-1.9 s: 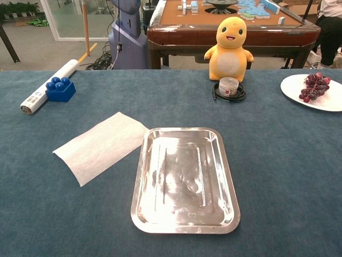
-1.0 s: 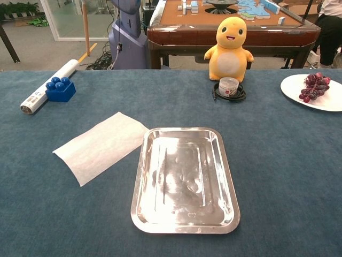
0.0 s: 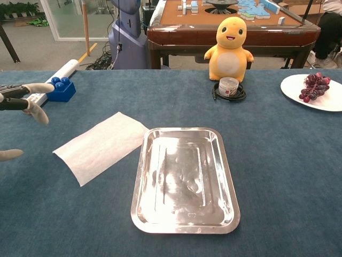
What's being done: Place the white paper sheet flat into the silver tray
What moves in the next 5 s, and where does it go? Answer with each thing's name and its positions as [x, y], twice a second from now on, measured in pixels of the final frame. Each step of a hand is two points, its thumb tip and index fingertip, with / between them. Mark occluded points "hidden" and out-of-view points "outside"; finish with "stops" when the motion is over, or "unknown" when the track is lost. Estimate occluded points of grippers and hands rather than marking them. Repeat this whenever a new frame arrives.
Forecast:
five-fingered robot hand: [21, 153]/[46, 122] [28, 164]/[56, 128] [36, 166]/[62, 133] [41, 170]/[65, 139] [46, 172]/[68, 142] [54, 172]/[74, 143] [59, 171]/[77, 145] [64, 171]/[77, 147] [68, 169]/[77, 149] [72, 160]/[79, 152] [71, 156]/[75, 150]

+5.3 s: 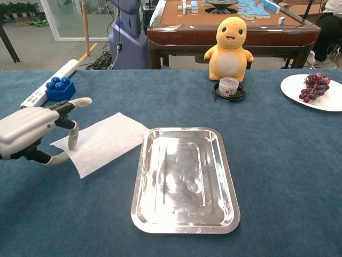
white paper sheet: [99, 143] [92, 140] [84, 138] [81, 132] [88, 124] [108, 116] [118, 115] [127, 115] [139, 117] [128, 133] [122, 139]
five-fingered robot hand: [71, 153]/[72, 149] [59, 144]/[61, 139] [46, 132]/[48, 127] [41, 116]/[43, 111] [49, 103]/[51, 98] [74, 95]/[77, 90] [88, 83]/[92, 77] [98, 74]/[103, 67] [108, 80]/[112, 74] [96, 109]/[99, 103] [85, 126]/[87, 121]

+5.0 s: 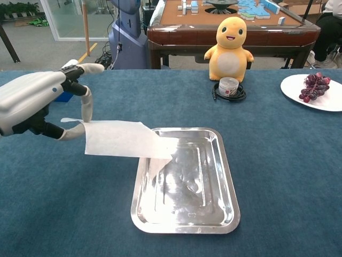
white paper sheet: [122, 139] [115, 152] [112, 159] [111, 163] [119, 167] [134, 172] [143, 175] [156, 179] [160, 179] [159, 183] [162, 185]
five-fingered robot hand: [85, 126]/[87, 121] [79, 146]/[81, 141] [78, 161]/[79, 155] [77, 167]/[79, 162] [85, 175]/[86, 170] [100, 183]/[102, 177] [110, 187]/[112, 182] [120, 187]/[121, 182] [125, 189]/[148, 152] [125, 199]/[159, 141] [133, 209]/[171, 147]

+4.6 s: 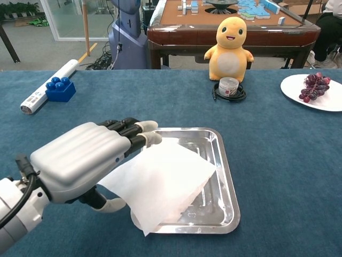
white paper sheet: [159, 184] [162, 185] [166, 184] [169, 183] [169, 183] [169, 183] [169, 183] [169, 183] [168, 183] [173, 185] [174, 183]
five-fingered robot hand: [125, 202]/[160, 140] [135, 210]/[173, 149] [147, 213]/[188, 150] [157, 215]/[201, 150] [157, 211]/[201, 150] [148, 203]/[191, 163] [149, 199]/[177, 197] [142, 199]/[164, 203] [138, 202]/[158, 207] [145, 209]/[166, 213] [149, 209]/[169, 211]

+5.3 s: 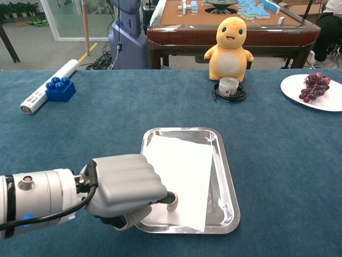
white paper sheet: [175, 182] [176, 181] [177, 179] [178, 179] [182, 180] stops
five-fingered robot hand: [151, 208]/[170, 210] [155, 210]/[174, 211] [158, 209]/[177, 210] [161, 208]/[180, 209] [169, 212]/[187, 212] [172, 209]/[190, 208] [171, 207]/[189, 205] [166, 201]/[186, 199] [106, 158]/[129, 155] [21, 116]/[45, 111] outside

